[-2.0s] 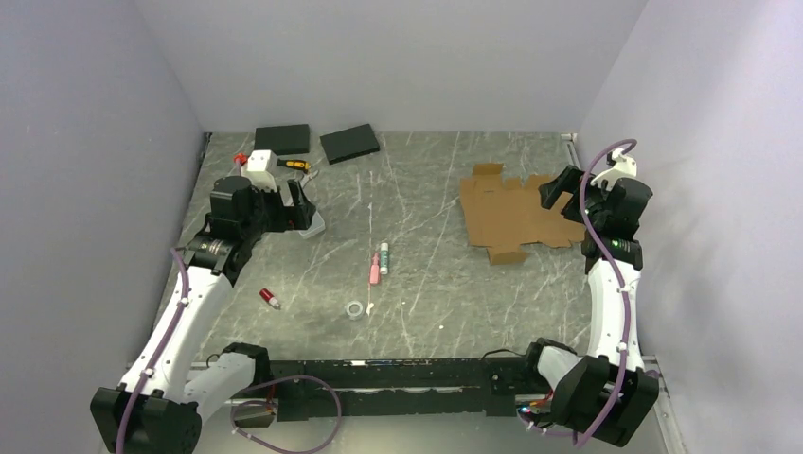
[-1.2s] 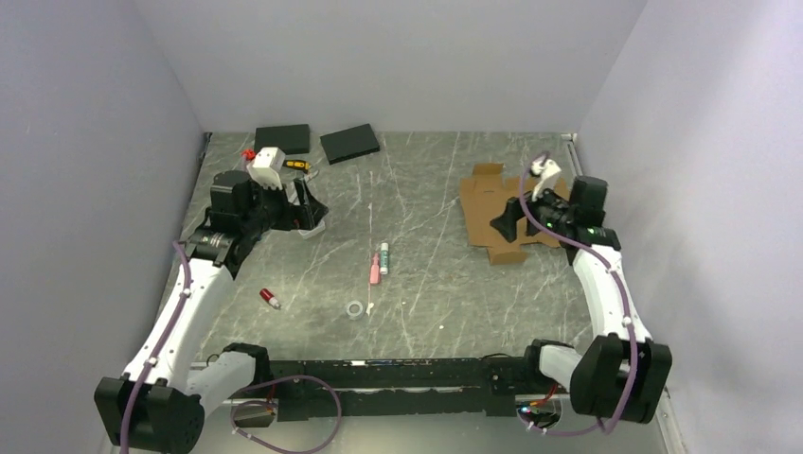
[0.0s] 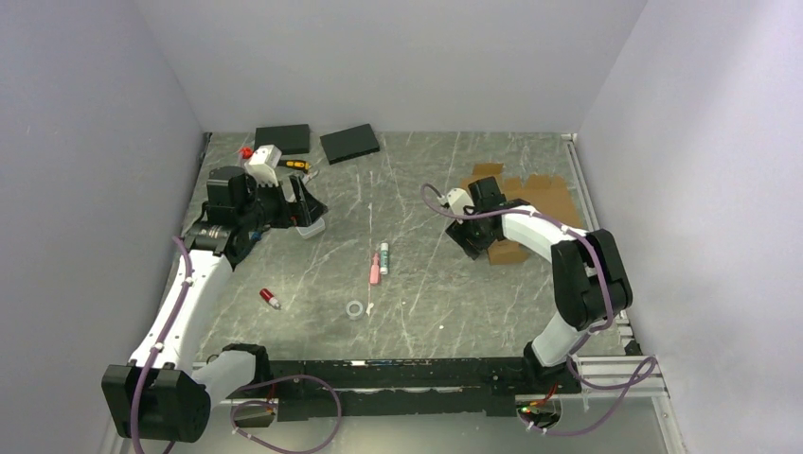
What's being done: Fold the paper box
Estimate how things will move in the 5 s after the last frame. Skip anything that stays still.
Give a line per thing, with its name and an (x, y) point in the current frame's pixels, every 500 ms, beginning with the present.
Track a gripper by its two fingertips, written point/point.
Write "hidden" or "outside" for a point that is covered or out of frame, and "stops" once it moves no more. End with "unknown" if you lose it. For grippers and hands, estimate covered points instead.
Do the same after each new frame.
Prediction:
brown cardboard box blank: (521, 213) (512, 221) (503, 233) (486, 256) (478, 268) (478, 268) (472, 271) (469, 273) (470, 275) (469, 277) (461, 273)
robot's left gripper: (297, 207)/(325, 207) (298, 208)/(326, 208) (330, 219)/(348, 209) (375, 254)/(393, 236) (406, 253)/(419, 240) (419, 257)/(424, 253) (415, 261)/(415, 261) (413, 264)/(413, 264) (412, 267)/(412, 267) (411, 264)/(411, 264) (405, 261)/(405, 261)
robot's right gripper: (469, 253)/(483, 237) (477, 244)/(478, 243) (457, 257)/(457, 257) (440, 290)/(440, 290) (435, 300)/(435, 300) (433, 301)/(433, 301) (439, 306)/(434, 288) (462, 265)/(464, 241) (484, 230)/(496, 215) (496, 222)/(515, 214) (505, 224)/(523, 215)

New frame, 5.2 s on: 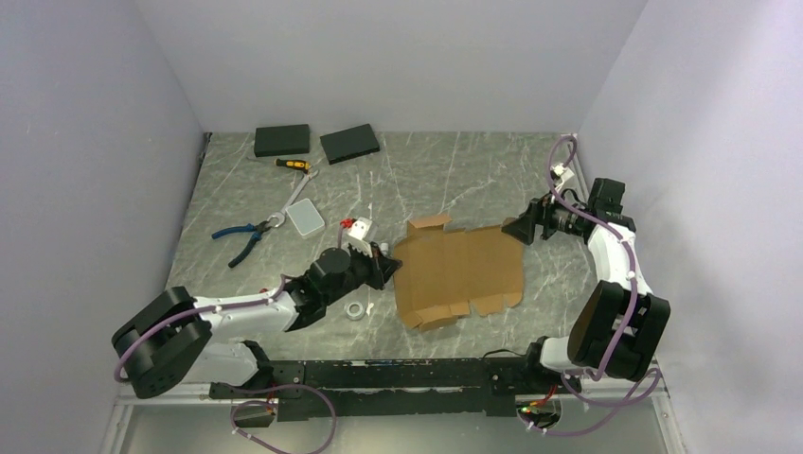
brown cardboard box blank: (457, 271) (450, 267) (449, 269) (451, 267) (471, 251) (476, 248) stops
robot's left gripper: (401, 261)/(401, 261) (397, 262)/(397, 262) (396, 264)/(396, 264) (396, 264)/(396, 264) (379, 245)/(401, 254) (372, 214)/(396, 224) (384, 238)/(398, 243) (392, 245)/(394, 245) (404, 248)/(405, 248) (418, 246)/(419, 246) (409, 252)/(414, 253)
robot's right gripper: (503, 227)/(520, 216) (497, 240)/(510, 229) (491, 248)/(500, 240) (492, 242)/(492, 242) (514, 226)/(514, 226) (518, 227)/(518, 226) (518, 225)/(518, 225) stops

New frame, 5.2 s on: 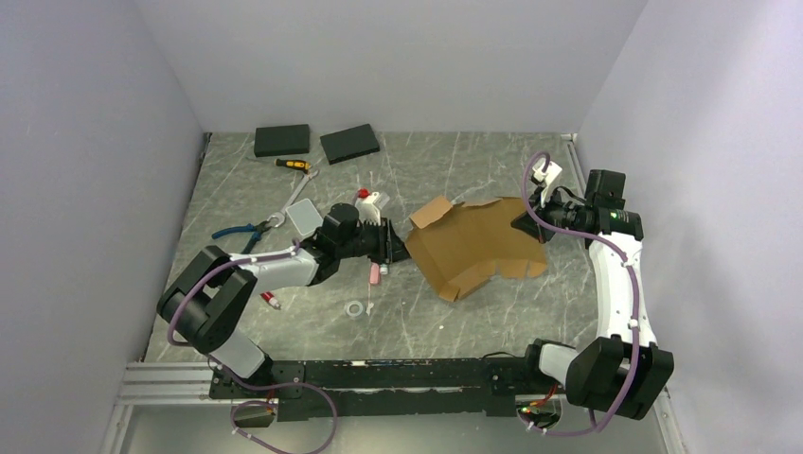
brown cardboard box blank: (474, 245) (474, 244) (471, 244) (467, 245) (464, 246) (464, 246) (465, 247) (463, 242) (460, 225) (466, 219) (471, 214)
robot's left gripper: (410, 253)/(414, 254) (416, 249)/(420, 250) (413, 246)/(418, 245) (398, 248)/(407, 246) (375, 210)/(394, 222) (453, 195)/(461, 222) (468, 207)/(469, 208) (456, 204)/(456, 204) (442, 188)/(442, 188) (442, 189)/(442, 189) (424, 176)/(444, 197)
robot's right gripper: (513, 222)/(513, 222) (508, 227)/(508, 226) (499, 233)/(499, 233) (499, 229)/(499, 229) (503, 226)/(503, 226) (502, 226)/(502, 226) (502, 227)/(502, 227) (497, 230)/(506, 220) (497, 230)/(509, 218) (499, 225)/(504, 220) (508, 220)/(508, 220)

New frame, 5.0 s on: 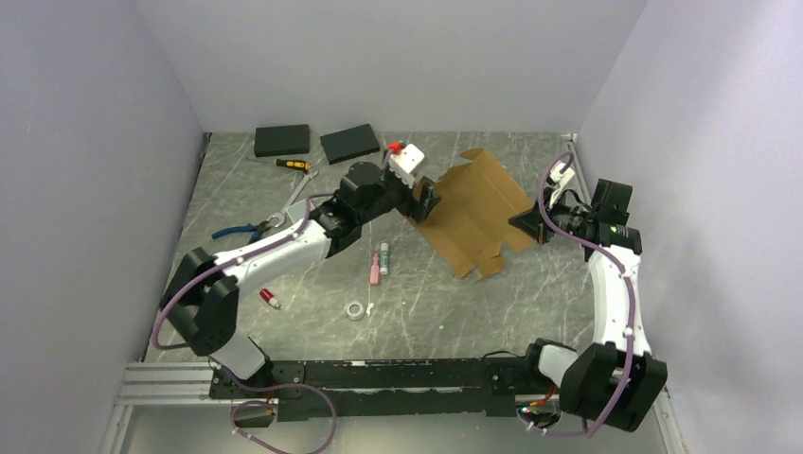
brown cardboard box blank: (472, 213) (478, 206) (477, 204) (478, 201) (479, 198) (473, 203) (466, 211) (460, 218) (460, 224) (458, 227) (454, 231)
robot's left gripper: (415, 174)/(439, 196) (373, 230)/(398, 231) (400, 221)/(420, 217) (412, 222)/(429, 218) (425, 210)/(433, 209) (427, 210)/(427, 210) (419, 218)/(419, 218) (418, 225)/(418, 225) (420, 233)/(422, 231) (415, 234)/(422, 228) (400, 234)/(408, 228)
robot's right gripper: (511, 219)/(511, 218) (515, 216)/(515, 216) (515, 215)/(515, 215) (515, 215)/(515, 214) (517, 211)/(517, 210) (514, 214)/(515, 213) (489, 227)/(489, 227) (491, 230)/(492, 230) (489, 235)/(489, 235) stops

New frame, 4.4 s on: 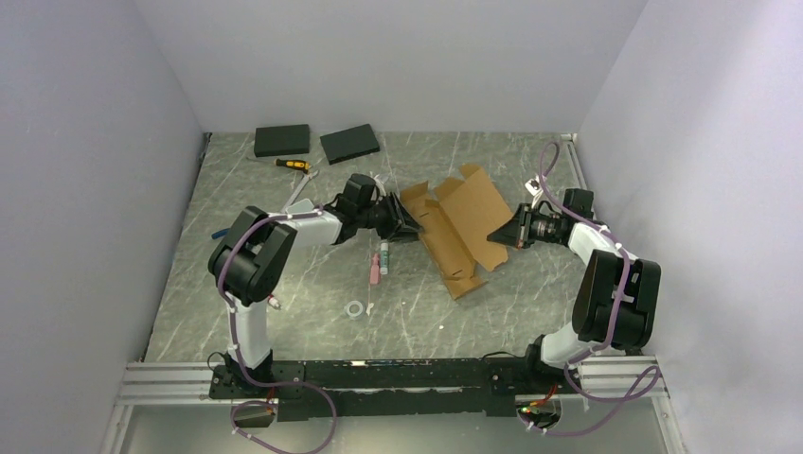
brown cardboard box blank: (458, 227) (454, 231) (450, 233) (450, 234) (450, 235) (449, 235) stops
robot's left gripper: (417, 234)/(422, 229) (401, 235)/(409, 228) (382, 222)/(391, 220) (383, 221)/(385, 221) (395, 234)/(396, 234) (387, 226)/(390, 226) (392, 232)/(395, 232) (398, 238)/(400, 238) (397, 233)/(399, 233) (402, 198)/(405, 197) (411, 205)/(413, 204)

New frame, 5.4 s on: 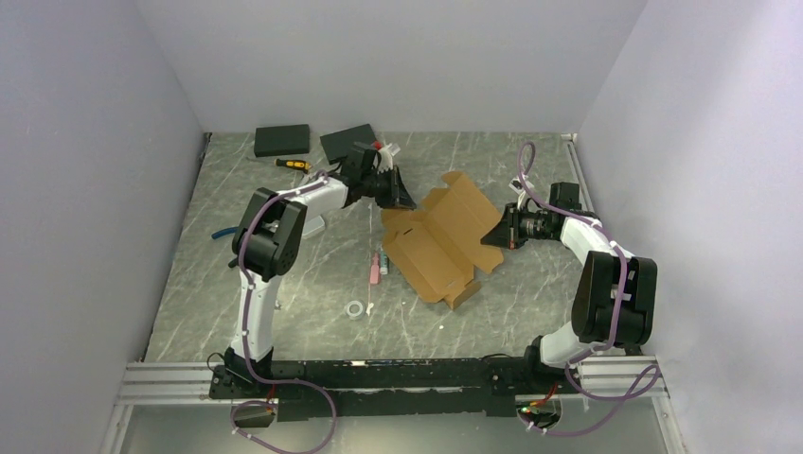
robot's left gripper: (415, 207)/(416, 207) (426, 215)/(426, 215) (426, 221)/(426, 221) (424, 221)/(424, 221) (383, 213)/(393, 213) (356, 248)/(366, 246) (345, 217)/(355, 216) (349, 207)/(359, 208) (364, 217)/(373, 219) (382, 224)/(391, 229) (385, 229)/(393, 235)
robot's right gripper: (482, 240)/(482, 240) (483, 240)/(483, 240) (483, 240)/(483, 240) (483, 240)/(483, 240) (484, 238)/(484, 238) (484, 227)/(485, 226) (488, 224)/(488, 224) (493, 227)/(493, 227) (480, 245)/(480, 244) stops

